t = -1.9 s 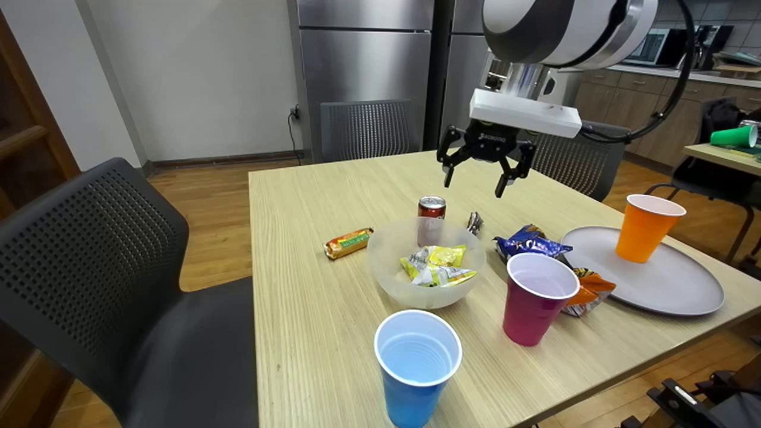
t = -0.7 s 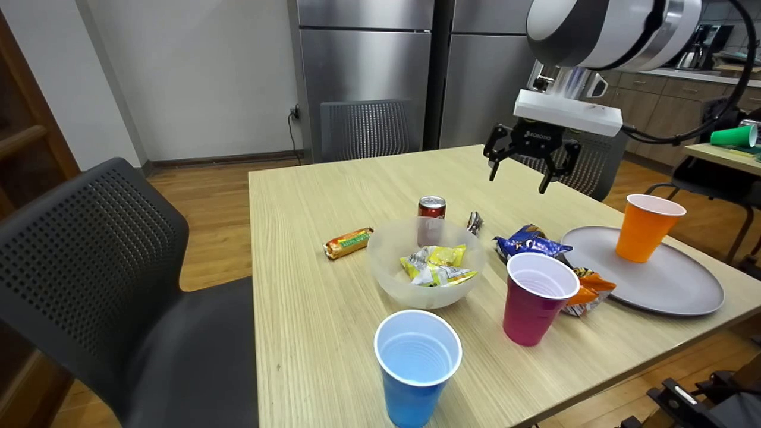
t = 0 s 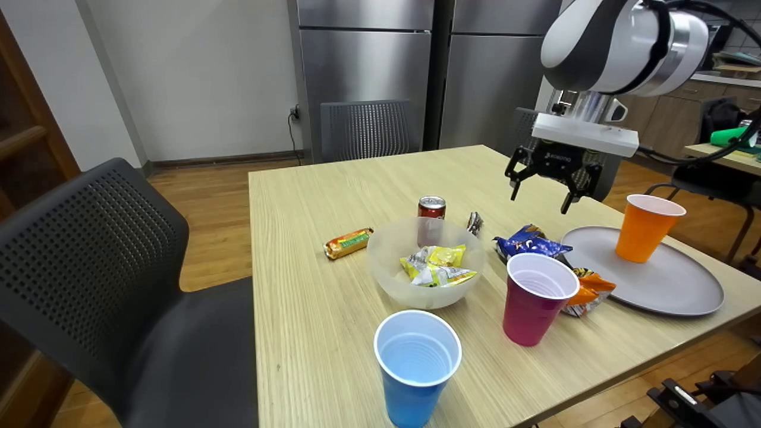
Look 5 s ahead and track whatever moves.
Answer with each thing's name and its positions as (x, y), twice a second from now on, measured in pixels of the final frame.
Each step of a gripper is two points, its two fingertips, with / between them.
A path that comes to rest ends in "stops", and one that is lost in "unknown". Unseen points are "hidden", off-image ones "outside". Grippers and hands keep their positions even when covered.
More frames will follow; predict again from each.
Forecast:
blue snack bag: (530, 247) (530, 247) (530, 247) (530, 247) (517, 246) (510, 241) (505, 226) (496, 208) (486, 189) (469, 197) (450, 212)
gripper: (561, 211)/(514, 201) (563, 226)/(516, 216) (554, 235)/(507, 224) (543, 241)/(499, 230) (524, 242)/(504, 237) (512, 237)/(512, 237) (508, 221)/(508, 221) (502, 191)/(501, 191) (491, 177)/(491, 177) (472, 186)/(472, 186) (453, 202)/(453, 202)

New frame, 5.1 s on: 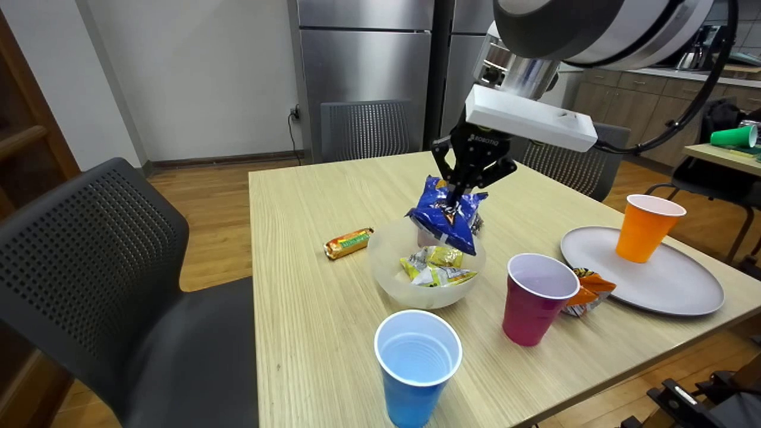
blue snack bag: (447, 214) (432, 224) (414, 232) (407, 242) (407, 250) stops
gripper: (451, 203)/(450, 203) (437, 214)/(437, 214) (418, 221)/(417, 221) (409, 232)/(408, 232) (412, 242)/(412, 242) (418, 242)/(408, 242) (431, 227)/(393, 226) (449, 199)/(400, 193) (478, 185)/(429, 178) (513, 182)/(465, 175) (544, 187)/(496, 178)

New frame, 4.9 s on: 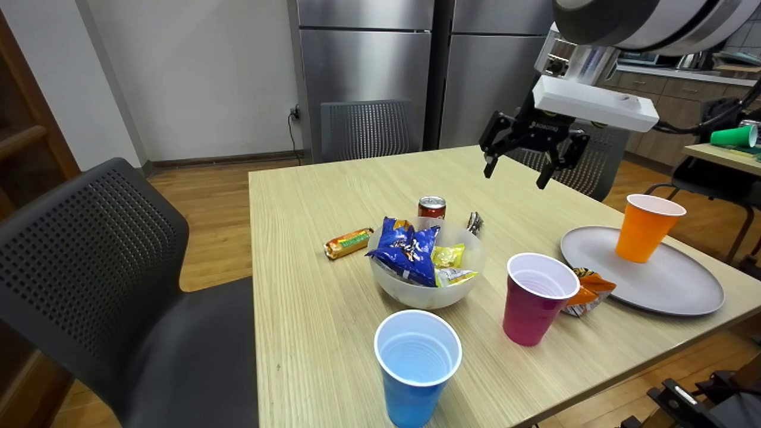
orange snack bag: (577, 290) (577, 290) (577, 290) (577, 290) (577, 290) (577, 290) (577, 290) (577, 290) (569, 286) (550, 278) (538, 263)
gripper: (537, 185)/(489, 177) (562, 196)/(513, 185) (582, 218)/(529, 208) (599, 247)/(543, 235) (607, 266)/(549, 251) (608, 280)/(549, 262) (598, 280)/(541, 261) (586, 278)/(532, 259) (571, 278)/(530, 263) (551, 274)/(541, 271) (543, 268)/(543, 268)

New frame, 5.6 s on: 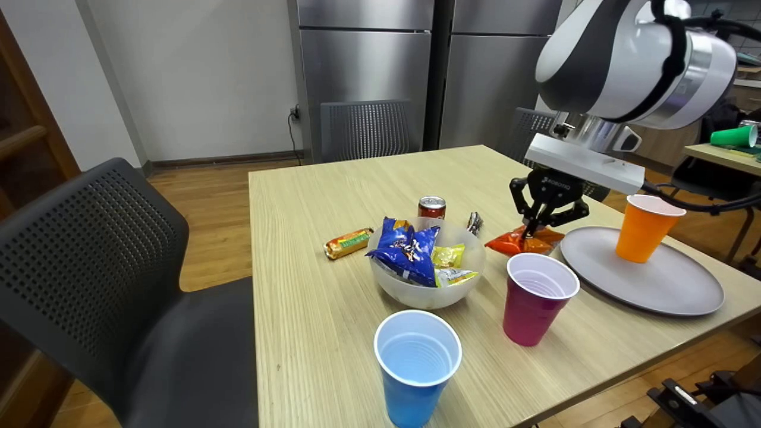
orange snack bag: (526, 244) (509, 219) (492, 209) (475, 211) (464, 218) (457, 228) (453, 238) stops
gripper: (526, 238)/(526, 238) (511, 212)/(511, 211) (493, 201)/(492, 201) (475, 204)/(475, 204) (460, 209)/(459, 209) (453, 220)/(453, 220) (454, 233)/(454, 233) (448, 236)/(448, 236) (453, 239)/(445, 238) (469, 230)/(432, 226) (476, 210)/(425, 201)

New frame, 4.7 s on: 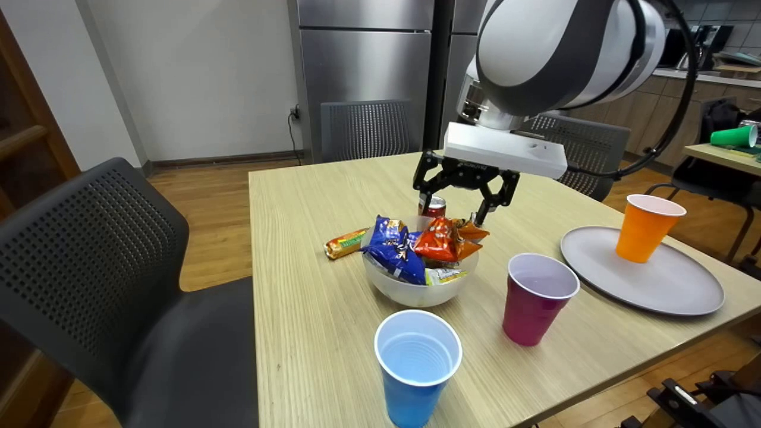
gripper: (475, 220)/(426, 213) (480, 203)/(429, 194) (506, 201)/(455, 196) (536, 196)/(488, 197) (564, 195)/(520, 200) (564, 195)/(522, 200) (563, 207)/(522, 213) (568, 221)/(529, 230) (579, 238)/(541, 249) (578, 256)/(541, 270) (566, 272)/(538, 284)

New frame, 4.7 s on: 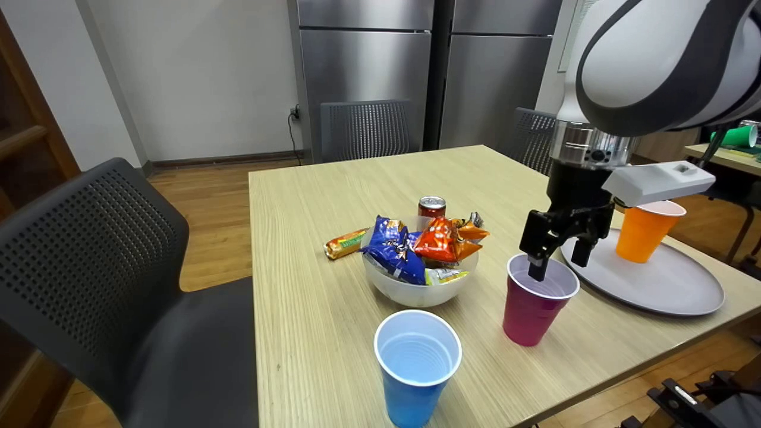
magenta plastic cup: (536, 298) (533, 295) (529, 292) (526, 286) (537, 267) (558, 245) (581, 227) (601, 221) (608, 220) (614, 219) (604, 222)
gripper: (575, 264)/(539, 279) (558, 277)/(540, 285) (545, 282)/(544, 282) (543, 277)/(542, 278) (558, 262)/(556, 262) (581, 247)/(579, 247) (605, 228)/(603, 228) (628, 226)/(627, 225) (642, 227)/(640, 226) (640, 227)/(638, 226) (629, 230)/(627, 230)

